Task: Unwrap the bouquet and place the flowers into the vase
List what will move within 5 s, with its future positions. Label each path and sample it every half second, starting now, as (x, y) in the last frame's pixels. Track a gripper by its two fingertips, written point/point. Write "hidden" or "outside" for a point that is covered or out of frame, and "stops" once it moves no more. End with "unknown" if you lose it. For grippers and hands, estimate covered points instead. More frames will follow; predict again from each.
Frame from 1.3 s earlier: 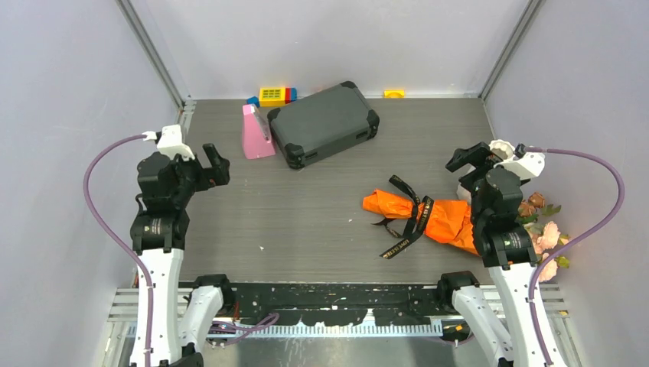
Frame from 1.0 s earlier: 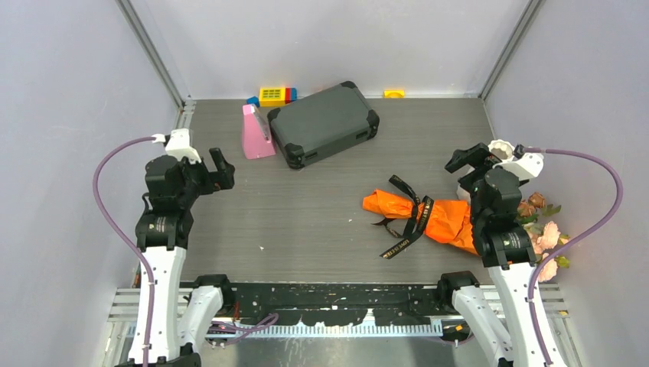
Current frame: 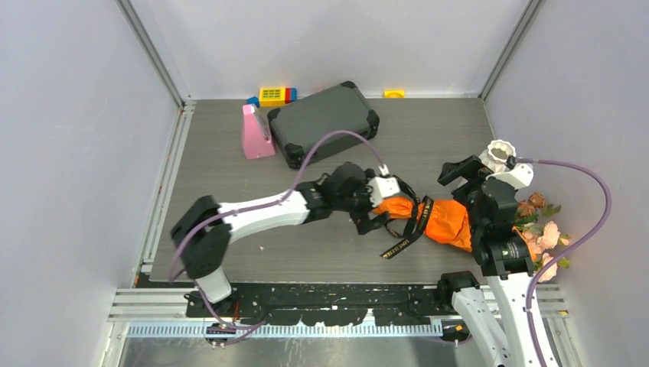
orange-wrapped flower bouquet: (477, 225) (477, 224) (478, 223) (479, 222) (479, 222) (479, 222) (468, 219) (458, 221) (440, 207) (416, 176) (380, 136)
black ribbon: (409, 218) (409, 216) (410, 213) (412, 212) (412, 212) (411, 210) (398, 211) (383, 223) (366, 240) (358, 238) (350, 217)
robot's left gripper: (371, 197)/(381, 226) (406, 204)/(406, 235) (416, 199)/(414, 228) (424, 190)/(422, 214) (419, 193)/(416, 214) (422, 193)/(419, 207) (407, 204)/(406, 206) (393, 217)/(393, 219) (371, 220)/(372, 223) (357, 222)/(359, 224) (348, 203)/(350, 204)
robot's right gripper: (446, 164)/(471, 182) (453, 163)/(478, 181) (453, 166)/(478, 184) (453, 167)/(478, 185) (454, 168)/(479, 186) (454, 168)/(479, 186) (452, 168)/(478, 185) (462, 162)/(490, 180) (470, 153)/(502, 170) (462, 147)/(494, 156) (426, 148)/(447, 147)

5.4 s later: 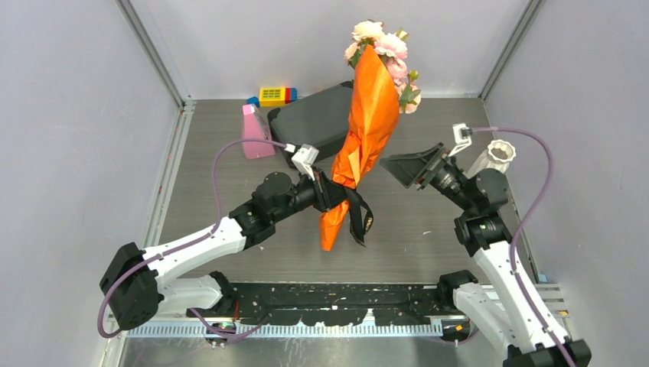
orange-wrapped flower bouquet: (371, 118) (366, 102) (373, 94) (372, 89) (368, 87) (389, 91) (404, 113) (373, 145) (368, 157) (377, 160) (381, 162)
black ribbon: (355, 210) (361, 204) (364, 205) (366, 203) (366, 199) (371, 191) (388, 200) (375, 225) (371, 233) (375, 232) (377, 232)
robot's left gripper: (349, 189)/(351, 190) (351, 182)/(352, 183) (357, 181)/(358, 182) (359, 179)/(360, 181) (360, 176)/(361, 177) (342, 178)/(354, 184) (280, 126)/(303, 143) (268, 153)/(295, 164) stops
robot's right gripper: (382, 160)/(389, 156) (354, 179)/(362, 170) (348, 174)/(353, 165) (345, 169)/(346, 161) (343, 159)/(344, 158) (356, 152)/(357, 152) (390, 156)/(391, 156) (369, 195)/(369, 195) (363, 198)/(364, 198) (380, 202)/(381, 202) (378, 205)/(379, 205)

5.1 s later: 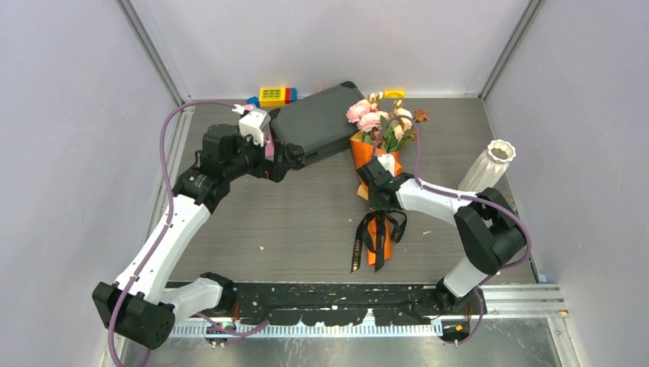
orange-wrapped flower bouquet: (380, 162) (395, 160) (405, 159) stops
black ribbon: (377, 232) (377, 221) (377, 214) stops
robot's left gripper: (263, 153)/(291, 163) (264, 154)/(292, 164) (265, 154)/(293, 165) (268, 156)/(295, 166) (286, 164)/(310, 174) (306, 209)/(329, 215) (315, 226)/(339, 230) (317, 225)/(340, 229) (316, 224)/(340, 228) (317, 226)/(340, 231) (338, 225)/(355, 233)
robot's right gripper: (378, 204)/(379, 204) (378, 197)/(379, 197) (392, 190)/(393, 190) (381, 185)/(394, 190) (389, 178)/(415, 185) (375, 214)/(394, 216) (364, 236)/(378, 238) (360, 239)/(372, 242) (362, 240)/(369, 242) (371, 238)/(371, 238) (389, 234)/(389, 234)

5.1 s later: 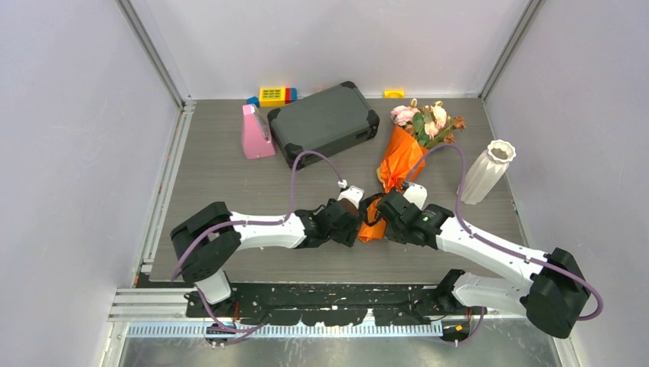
robot's left gripper: (339, 226)/(355, 234) (344, 226)/(355, 232) (349, 227)/(353, 229) (350, 227)/(351, 227) (343, 218)/(343, 218) (333, 211)/(333, 211) (321, 199)/(322, 199) (310, 194)/(311, 194) (304, 194)/(305, 194) (298, 197)/(298, 197) (293, 199)/(294, 199)
robot's right gripper: (390, 233)/(390, 233) (392, 234)/(392, 234) (392, 234)/(392, 234) (394, 230)/(394, 230) (407, 219)/(407, 219) (416, 217)/(416, 217) (425, 215)/(425, 215) (434, 212)/(434, 212) (439, 211)/(439, 211) stops

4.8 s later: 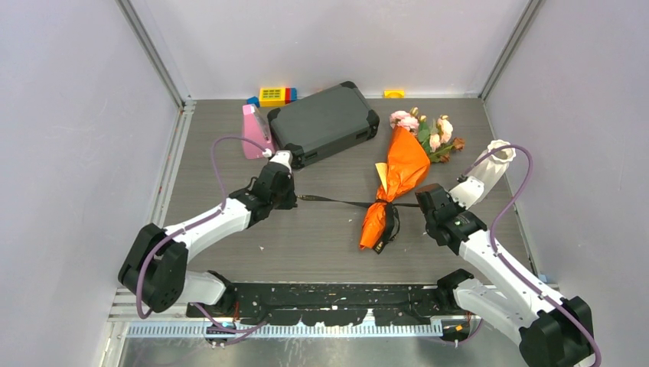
orange-wrapped flower bouquet: (408, 166) (406, 167) (406, 167) (405, 167) (405, 167) (405, 167) (405, 167) (406, 167) (404, 165) (399, 145) (420, 125)
black ribbon: (376, 214) (376, 215) (379, 217) (381, 219) (381, 219) (382, 219) (384, 219) (387, 220) (386, 216) (375, 191) (392, 183)
robot's left gripper: (294, 198)/(294, 198) (294, 202)/(295, 202) (302, 212)/(324, 217) (350, 223)/(373, 230) (365, 201)/(388, 208) (363, 201)/(388, 206) (370, 203)/(395, 208) (378, 204)/(401, 212) (384, 204)/(385, 204) (377, 176)/(378, 176) (393, 166)/(393, 166)
robot's right gripper: (443, 210)/(443, 210) (438, 206)/(438, 206) (393, 184)/(393, 184) (376, 183)/(376, 183) (375, 184)/(375, 184) (381, 185)/(381, 185) (391, 186)/(391, 186) (381, 177)/(381, 177) (379, 177)/(381, 177) (389, 159)/(414, 165) (404, 158)/(431, 162)

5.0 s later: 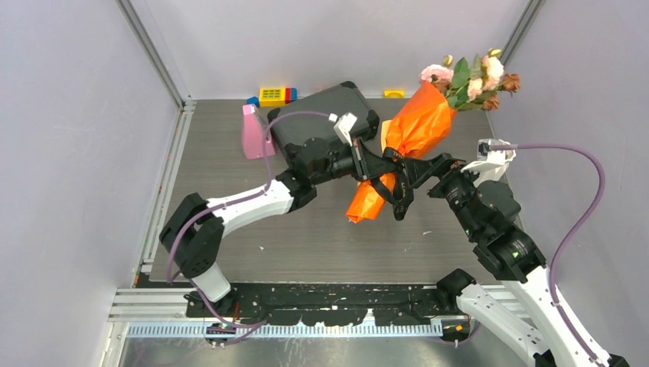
orange-wrapped flower bouquet: (423, 123) (382, 168) (380, 168) (380, 168) (381, 168) (382, 169) stops
black ribbon: (393, 181) (370, 211) (367, 213) (367, 213) (367, 213) (368, 216) (368, 216) (369, 215) (372, 216) (372, 214) (367, 212)
robot's left gripper: (393, 165)/(394, 165) (358, 201)/(359, 200) (340, 200)/(357, 202) (346, 192)/(366, 209) (351, 182)/(369, 204) (355, 192)/(363, 201) (361, 188)/(372, 195) (361, 190)/(367, 194) (362, 187)/(362, 188) (349, 194)/(349, 194) (337, 195)/(338, 195)
robot's right gripper: (404, 158)/(431, 162) (387, 175)/(414, 179) (395, 192)/(418, 202) (401, 193)/(422, 205) (395, 186)/(415, 197) (397, 185)/(406, 190) (403, 189)/(403, 189) (404, 190)/(404, 190) (414, 191)/(414, 191) (423, 195)/(423, 195) (430, 198)/(430, 198)

